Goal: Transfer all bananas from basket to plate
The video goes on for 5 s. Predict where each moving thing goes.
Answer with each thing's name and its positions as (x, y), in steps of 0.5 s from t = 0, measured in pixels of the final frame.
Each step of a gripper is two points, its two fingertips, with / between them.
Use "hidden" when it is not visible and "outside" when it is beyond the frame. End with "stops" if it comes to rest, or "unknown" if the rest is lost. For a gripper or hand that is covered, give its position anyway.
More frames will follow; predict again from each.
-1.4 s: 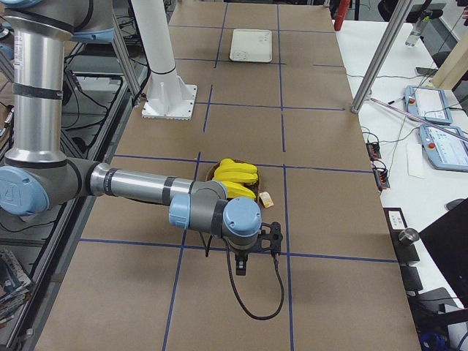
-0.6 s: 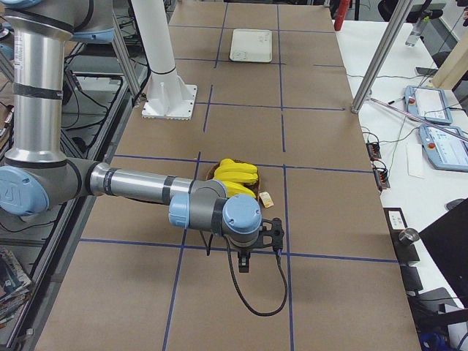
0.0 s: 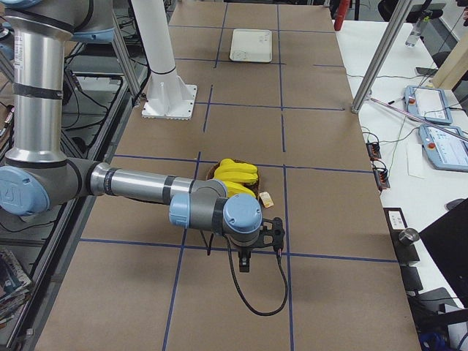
robot's right gripper: (245, 235)/(245, 263) (249, 228)/(251, 256) (253, 203)/(259, 228) (254, 162)/(256, 183) (251, 147)/(247, 166) (237, 150)/(232, 167) (225, 162)/(220, 177) (223, 163)/(219, 176) (223, 165)/(220, 176) (224, 164)/(221, 175) (224, 164)/(222, 173)

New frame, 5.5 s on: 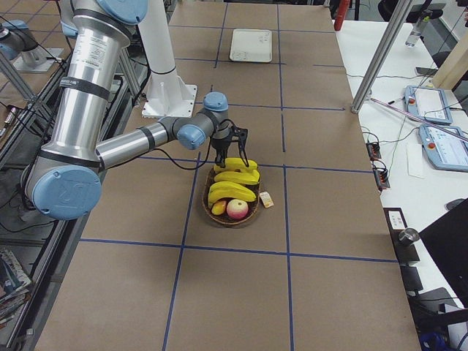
yellow banana: (235, 165) (242, 134) (248, 104) (252, 76) (243, 56) (242, 55) (241, 54) (241, 53) (241, 53) (241, 54) (248, 48)
robot's left gripper: outside outside outside (269, 5)/(268, 6) (276, 23)/(278, 20) (268, 42)/(273, 35) (250, 51)/(255, 45) (240, 60)/(246, 54) (240, 61)/(244, 57) (240, 62)/(243, 59) (248, 63)/(250, 61)
robot's right gripper: (225, 159)/(223, 166) (224, 138)/(222, 146) (236, 101)/(236, 109) (238, 69)/(238, 76) (230, 56)/(230, 64) (228, 54)/(229, 62) (228, 53)/(228, 60) (228, 52)/(228, 60) (228, 52)/(228, 60) (228, 47)/(228, 61) (231, 41)/(231, 60)

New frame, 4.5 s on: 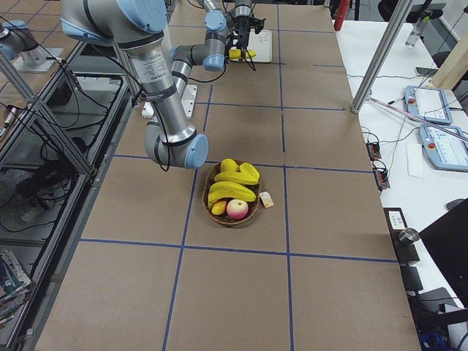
yellow banana: (241, 54) (248, 47) (256, 41) (259, 36) (256, 34) stops
robot's left gripper: (240, 62)/(243, 59) (248, 63)/(250, 61) (261, 51)/(263, 52) (258, 36)/(259, 38) (257, 35)/(258, 38) (256, 33)/(258, 36) (256, 30)/(258, 35) (259, 23)/(262, 30) (260, 17)/(264, 23) stops
robot's right gripper: (228, 47)/(228, 61) (231, 41)/(231, 60) (241, 48)/(240, 67) (244, 54)/(243, 73) (244, 55)/(244, 74) (245, 56)/(244, 74) (245, 56)/(244, 75) (248, 69)/(247, 88) (244, 107)/(240, 125) (236, 138)/(230, 154) (233, 157)/(224, 172)

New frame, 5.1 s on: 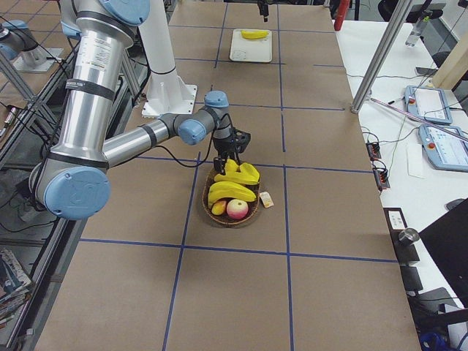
yellow banana: (236, 178) (236, 177) (236, 176) (236, 175) (242, 140) (248, 103) (249, 72) (248, 56) (245, 54) stops
robot's left gripper: (260, 16)/(264, 23) (261, 16)/(264, 22) (260, 16)/(264, 23) (260, 16)/(264, 23) (261, 17)/(264, 23) (266, 20)/(268, 25) (261, 36)/(266, 35) (254, 44)/(259, 40) (247, 51)/(252, 46) (245, 56)/(249, 52) (246, 58)/(247, 57)
robot's right gripper: (232, 160)/(224, 174) (233, 169)/(225, 182) (232, 172)/(227, 181) (230, 168)/(227, 174) (232, 143)/(229, 150) (244, 93)/(244, 101) (241, 64)/(242, 71) (236, 56)/(237, 63) (235, 53)/(236, 60) stops

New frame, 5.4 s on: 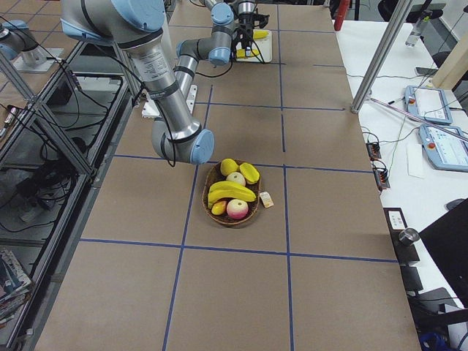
yellow banana: (245, 53) (251, 51) (253, 46) (253, 40) stops
robot's left gripper: (245, 59)/(247, 58) (251, 59)/(254, 58) (257, 46)/(259, 47) (256, 39)/(258, 42) (256, 38)/(258, 42) (257, 29)/(262, 34) (258, 22)/(263, 25) stops
robot's right gripper: (235, 47)/(235, 59) (235, 43)/(236, 61) (239, 49)/(239, 68) (240, 52)/(241, 70) (241, 52)/(241, 70) (239, 60)/(239, 78) (239, 97)/(237, 115) (234, 132)/(235, 149) (226, 161)/(232, 176) (219, 177)/(227, 192) (214, 185)/(221, 200)

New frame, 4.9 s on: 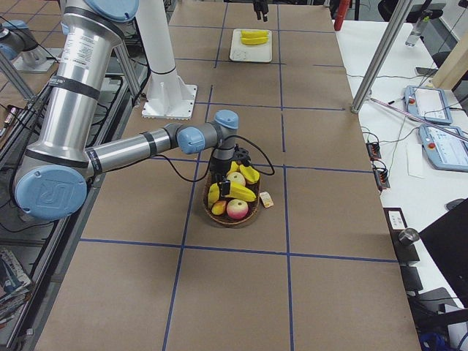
yellow banana: (230, 195) (231, 195) (232, 195) (232, 195) (235, 186) (237, 155) (240, 117) (242, 79) (240, 64) (237, 59) (237, 59)
robot's left gripper: (258, 21)/(264, 23) (259, 21)/(264, 23) (259, 21)/(264, 23) (259, 21)/(264, 23) (259, 21)/(264, 23) (258, 22)/(264, 23) (260, 26)/(265, 27) (257, 36)/(263, 33) (252, 46)/(258, 41) (241, 58)/(246, 53) (236, 63)/(241, 58)
robot's right gripper: (214, 183)/(221, 198) (214, 190)/(221, 205) (215, 192)/(221, 205) (217, 194)/(220, 201) (223, 187)/(226, 194) (240, 140)/(244, 148) (244, 85)/(246, 92) (233, 70)/(234, 77) (225, 64)/(226, 71) (223, 59)/(224, 66) (222, 57)/(223, 65)

